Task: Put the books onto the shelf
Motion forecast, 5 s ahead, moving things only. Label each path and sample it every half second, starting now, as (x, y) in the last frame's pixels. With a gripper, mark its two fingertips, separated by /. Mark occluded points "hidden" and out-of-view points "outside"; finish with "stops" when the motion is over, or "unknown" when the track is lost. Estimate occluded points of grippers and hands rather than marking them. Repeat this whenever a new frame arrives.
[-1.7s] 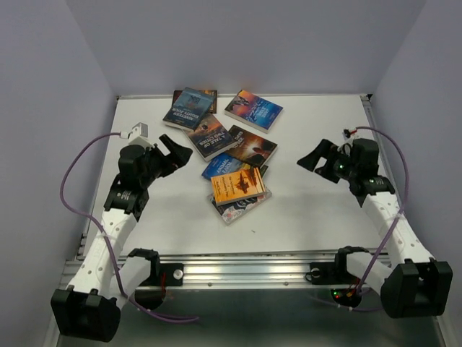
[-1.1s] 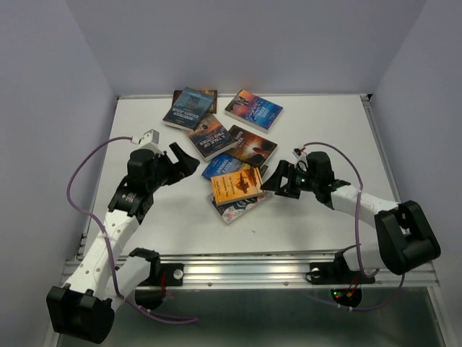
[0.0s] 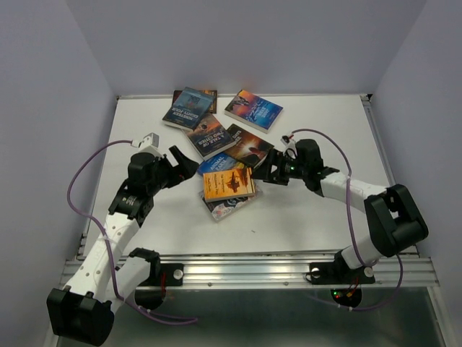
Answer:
orange paperback book: (229, 184) (239, 166) (249, 148) (264, 131) (309, 127) (306, 148) (305, 158) stops
robot's left gripper: (178, 172)/(197, 164) (179, 173)/(197, 164) (180, 172)/(198, 164) (182, 169)/(201, 161) (186, 164)/(205, 157) (191, 163)/(209, 157) (195, 163)/(213, 157) (192, 136)/(211, 129) (210, 91)/(228, 87) (224, 104)/(240, 101) (227, 107)/(243, 104)
robot's right gripper: (250, 176)/(262, 180) (242, 189)/(250, 192) (243, 189)/(245, 189) (281, 136)/(283, 136) (330, 130)/(332, 128) (325, 149)/(327, 147) (323, 151)/(333, 143) (304, 114)/(322, 110) (252, 128)/(271, 124) (264, 129)/(284, 127) (269, 128)/(288, 129)

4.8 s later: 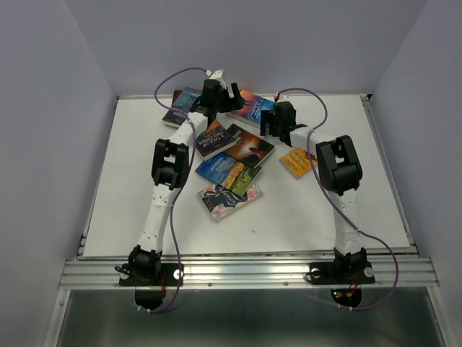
blue Jane Eyre book: (253, 111) (256, 109) (271, 114) (288, 119) (290, 119) (288, 119) (287, 117) (287, 114) (287, 114) (288, 114) (293, 115)
robot's left gripper: (226, 104)/(242, 102) (229, 107)/(245, 104) (250, 124)/(255, 123) (273, 137)/(275, 137) (285, 156)/(288, 156) (244, 107)/(254, 104) (224, 114)/(233, 110) (219, 111)/(229, 108) (218, 116)/(228, 114) (217, 116)/(227, 114) (215, 120)/(225, 118)
robot's right gripper: (266, 129)/(286, 129) (276, 129)/(296, 131) (289, 131)/(309, 137) (301, 130)/(319, 141) (296, 128)/(312, 141) (289, 122)/(301, 135) (295, 126)/(297, 128) (302, 122)/(302, 122) (293, 117)/(302, 119) (261, 105)/(273, 106) (263, 115)/(274, 113)

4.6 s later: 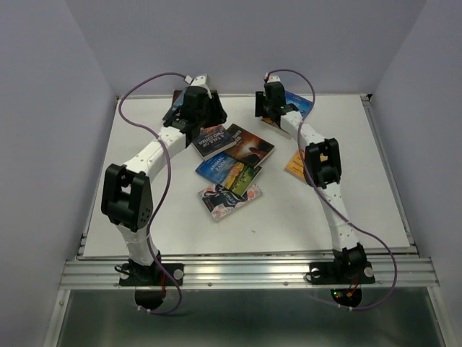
blue Jane Eyre book: (288, 114) (295, 116) (301, 118) stops
dark A Tale of Two Cities book: (210, 136) (210, 136) (210, 136) (210, 136) (210, 136) (209, 136) (206, 137) (203, 138) (203, 138) (209, 134) (237, 132)
blue-green Animal Farm book: (229, 173) (229, 173) (229, 173) (229, 173) (229, 173) (229, 173) (229, 173) (229, 174) (229, 174) (233, 176) (246, 181)
robot's left gripper: (216, 117)/(226, 115) (215, 120)/(225, 118) (213, 120)/(223, 118) (201, 125)/(212, 122) (171, 137)/(191, 126) (175, 144)/(193, 133) (178, 144)/(195, 134) (183, 154)/(198, 143) (190, 151)/(200, 143) (193, 151)/(208, 141) (191, 94)/(212, 99)
robot's right gripper: (259, 110)/(271, 110) (267, 117)/(277, 115) (282, 127)/(292, 125) (271, 127)/(291, 124) (236, 133)/(252, 131) (218, 140)/(231, 140) (215, 143)/(223, 145) (214, 143)/(221, 146) (213, 144)/(219, 146) (216, 145)/(219, 145) (257, 122)/(261, 120)

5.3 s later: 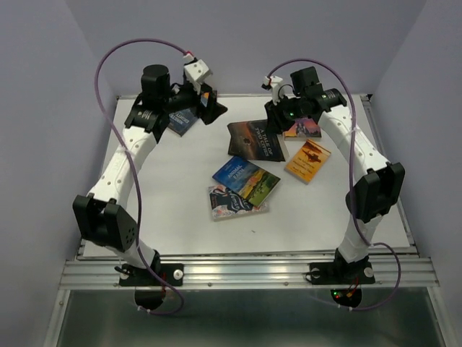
dark A Tale of Two Cities book: (256, 140) (253, 148) (254, 146) (248, 123) (239, 104) (242, 101) (242, 102) (243, 102) (256, 103) (278, 104) (300, 106)
robot's left gripper: (213, 88)/(227, 108) (252, 129)/(250, 150) (251, 148)/(250, 153) (240, 121)/(241, 123) (234, 106)/(234, 104) (240, 103)/(239, 102) (245, 103)/(245, 102) (243, 99)/(245, 99) (208, 92)/(224, 88) (170, 104)/(192, 95) (166, 107)/(189, 99)
robot's right gripper: (265, 131)/(268, 128) (263, 139)/(265, 135) (263, 139)/(264, 135) (274, 107)/(291, 90) (281, 108)/(289, 105) (276, 108)/(270, 116) (264, 110)/(260, 113) (260, 111)/(259, 112) (281, 105)/(280, 105) (307, 98)/(308, 99) (306, 109)/(307, 111)

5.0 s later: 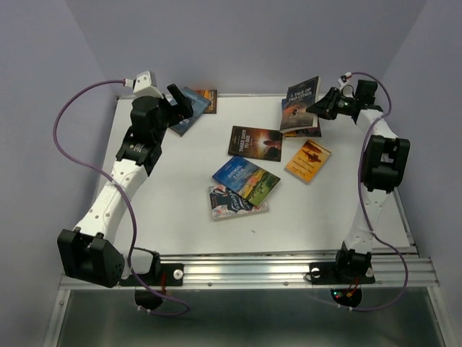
dark A Tale of Two Cities book: (300, 106) (302, 109) (304, 113) stops
robot's left gripper: (166, 107)/(189, 99) (165, 108)/(189, 101) (169, 109)/(192, 103) (171, 111)/(194, 105) (173, 110)/(196, 105) (174, 111)/(197, 106) (175, 112)/(197, 107) (176, 114)/(199, 110) stops
robot's right gripper: (306, 109)/(307, 111) (306, 116)/(308, 118) (313, 119)/(314, 121) (316, 118)/(326, 125) (321, 116)/(336, 123) (325, 109)/(344, 114) (321, 108)/(341, 111) (329, 107)/(349, 110) (323, 109)/(343, 111) (320, 107)/(339, 109) (318, 106)/(337, 108)

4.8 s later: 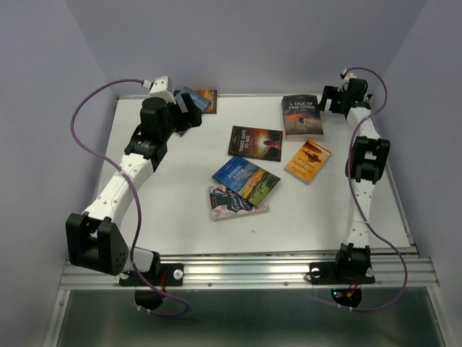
blue-green Animal Farm book: (246, 181) (246, 181) (246, 181) (246, 181) (246, 181) (246, 181) (246, 181) (245, 181) (247, 165) (259, 137) (301, 105)
robot's left gripper: (178, 114)/(200, 110) (178, 116)/(200, 112) (179, 128)/(200, 122) (194, 164)/(213, 157) (200, 160)/(218, 155) (203, 161)/(221, 155) (203, 162)/(221, 156) (204, 162)/(222, 157) (204, 162)/(222, 156) (203, 149)/(222, 143) (204, 140)/(222, 134)
robot's right gripper: (318, 106)/(336, 108) (323, 106)/(342, 110) (307, 103)/(328, 104) (261, 167)/(275, 170) (260, 174)/(273, 178) (259, 172)/(272, 175) (261, 182)/(268, 186) (263, 183)/(264, 184) (264, 169)/(264, 169) (271, 142)/(272, 142) (311, 115)/(312, 115)

